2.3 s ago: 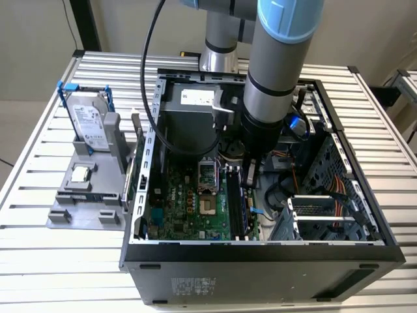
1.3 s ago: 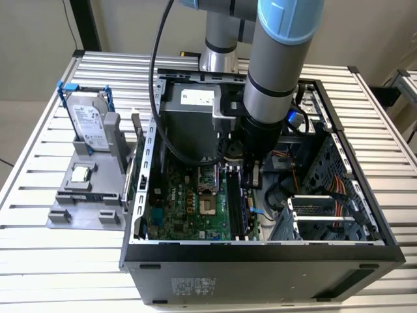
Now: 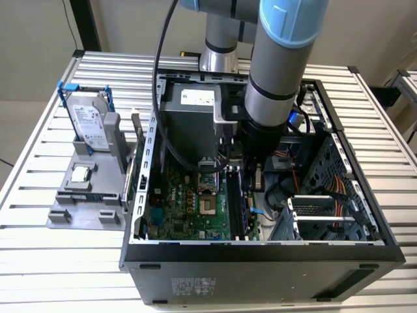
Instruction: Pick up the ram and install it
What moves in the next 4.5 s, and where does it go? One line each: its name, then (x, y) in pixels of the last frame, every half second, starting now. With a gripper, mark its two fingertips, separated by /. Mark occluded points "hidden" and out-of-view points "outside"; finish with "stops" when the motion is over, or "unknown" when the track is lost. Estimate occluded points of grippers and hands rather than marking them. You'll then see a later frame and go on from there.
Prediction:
black robot gripper: (248, 193)/(248, 189) (248, 195)/(248, 191) (248, 197)/(248, 193) stops

